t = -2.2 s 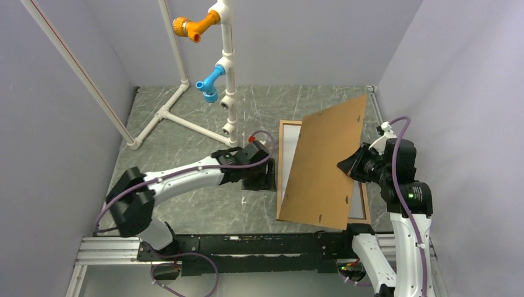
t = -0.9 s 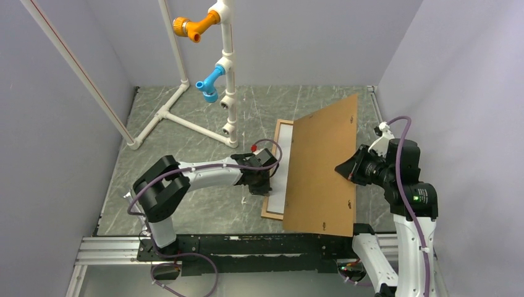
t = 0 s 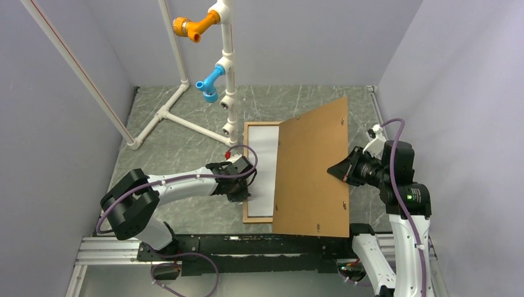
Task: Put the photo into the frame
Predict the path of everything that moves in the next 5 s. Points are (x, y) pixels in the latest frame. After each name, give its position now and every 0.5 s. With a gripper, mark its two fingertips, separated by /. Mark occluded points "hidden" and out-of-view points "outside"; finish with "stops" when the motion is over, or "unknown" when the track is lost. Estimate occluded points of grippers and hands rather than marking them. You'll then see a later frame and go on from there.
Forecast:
brown backing board: (313, 171) (306, 168) (299, 158) (297, 155) (294, 156) (290, 160) (288, 160) (287, 160) (286, 160) (286, 161) (284, 165)
robot's left gripper: (245, 199)/(245, 199) (234, 194)/(252, 192) (230, 188)/(247, 184) (230, 194)/(243, 189) (231, 197)/(241, 193) (232, 197)/(240, 194) (237, 194)/(244, 192) (240, 194)/(245, 193) (241, 193)/(245, 192) (238, 194)/(244, 193) (236, 195)/(243, 194)
robot's right gripper: (329, 169)/(329, 169) (324, 164)/(324, 165) (317, 151)/(318, 151) (314, 147)/(314, 147) (311, 147)/(311, 147) (308, 152)/(308, 152) (306, 152)/(306, 153) (303, 154)/(303, 154) (303, 152)/(303, 153) (303, 154)/(303, 154) (302, 160)/(302, 160)

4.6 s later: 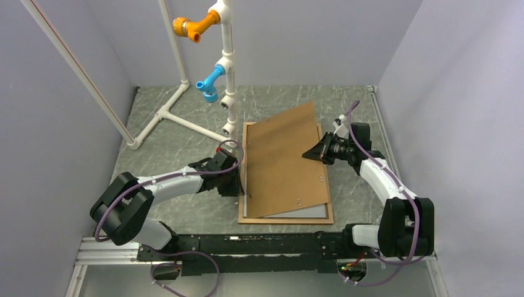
brown backing board: (286, 162) (283, 166) (281, 170) (280, 172) (280, 175) stops
robot's left gripper: (237, 194)/(243, 193) (235, 196)/(243, 194) (233, 195)/(248, 193) (235, 196)/(250, 193) (234, 197)/(249, 194) (232, 194)/(248, 191) (227, 190)/(244, 187) (225, 190)/(242, 187) stops
robot's right gripper: (303, 155)/(303, 156) (302, 163)/(302, 163) (302, 166)/(302, 166) (301, 169)/(301, 170) (301, 172)/(302, 173) (296, 180)/(306, 186) (290, 178)/(307, 185) (293, 177)/(312, 183) (300, 178)/(321, 183) (304, 173)/(325, 177) (309, 175)/(330, 181)

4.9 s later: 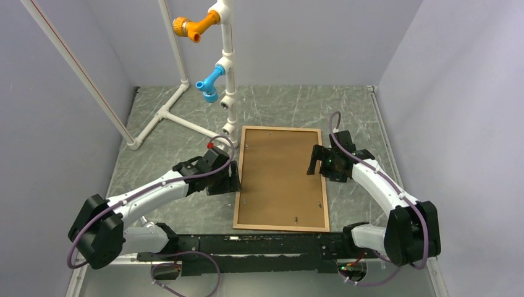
robot's left gripper: (224, 192)/(241, 189) (225, 196)/(242, 193) (226, 195)/(243, 193) (225, 197)/(242, 194) (225, 197)/(242, 195) (225, 198)/(242, 195) (225, 198)/(241, 195) (225, 197)/(241, 195) (229, 199)/(245, 199) (235, 198)/(243, 198) (235, 198)/(240, 198)
robot's right gripper: (308, 173)/(330, 178) (311, 184)/(328, 189) (308, 183)/(323, 186) (304, 180)/(326, 185) (300, 185)/(322, 191) (299, 190)/(323, 192) (298, 191)/(322, 193) (305, 187)/(327, 195) (304, 193)/(326, 201) stops

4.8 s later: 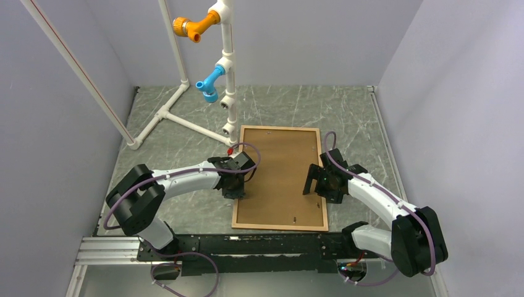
robot's left gripper: (235, 198)/(240, 198) (232, 198)/(242, 198) (225, 197)/(242, 194) stops
robot's right gripper: (304, 193)/(325, 200) (304, 193)/(326, 200) (304, 194)/(326, 202) (297, 201)/(320, 205) (303, 204)/(325, 207) (307, 205)/(324, 208) (314, 206)/(321, 207) (315, 206)/(321, 207) (308, 194)/(324, 199) (308, 174)/(328, 182) (307, 155)/(326, 162)

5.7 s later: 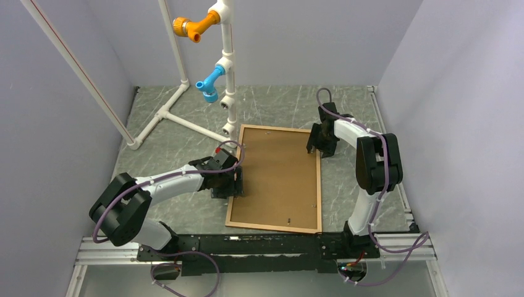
wooden picture frame with white sheet: (277, 179) (277, 179) (277, 179) (277, 179) (279, 179) (287, 178) (298, 177) (301, 177) (299, 179) stops
brown backing board: (277, 179) (277, 179) (277, 179) (277, 179) (279, 179) (287, 178) (298, 177) (301, 177) (299, 179) stops
robot's left gripper: (226, 197)/(243, 195) (226, 197)/(243, 195) (226, 196)/(243, 195) (224, 195)/(241, 192) (226, 190)/(242, 187) (242, 193)/(258, 192) (260, 196)/(276, 196) (255, 193)/(272, 194) (257, 186)/(274, 185) (255, 189)/(272, 188) (253, 173)/(272, 175)
robot's right gripper: (309, 152)/(322, 156) (311, 150)/(320, 153) (317, 151)/(319, 152) (309, 149)/(326, 155) (307, 166)/(324, 174) (311, 166)/(328, 174) (318, 168)/(334, 178) (328, 162)/(346, 173) (328, 170)/(346, 182) (327, 178)/(344, 191) (327, 175)/(343, 189)

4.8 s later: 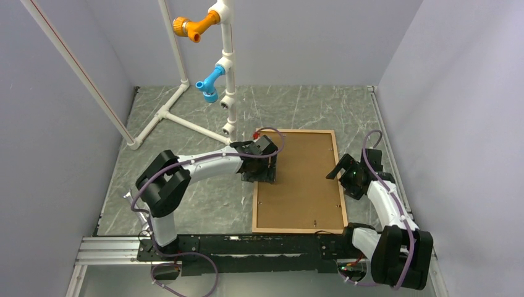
robot's left gripper: (254, 181)/(272, 182) (249, 162)/(267, 164) (249, 151)/(266, 152) (252, 149)/(266, 149) (258, 147)/(259, 147) (255, 148)/(264, 148) (255, 164)/(271, 165) (260, 169)/(276, 171) (267, 143)/(282, 144) (266, 150)/(289, 155) (237, 202)/(261, 201)
robot's right gripper: (327, 176)/(344, 191) (327, 170)/(344, 184) (329, 168)/(345, 181) (330, 169)/(346, 182) (330, 169)/(346, 182) (330, 169)/(347, 182) (330, 170)/(347, 184) (329, 172)/(345, 186) (322, 176)/(336, 191) (320, 177)/(332, 192) (318, 179)/(330, 194)

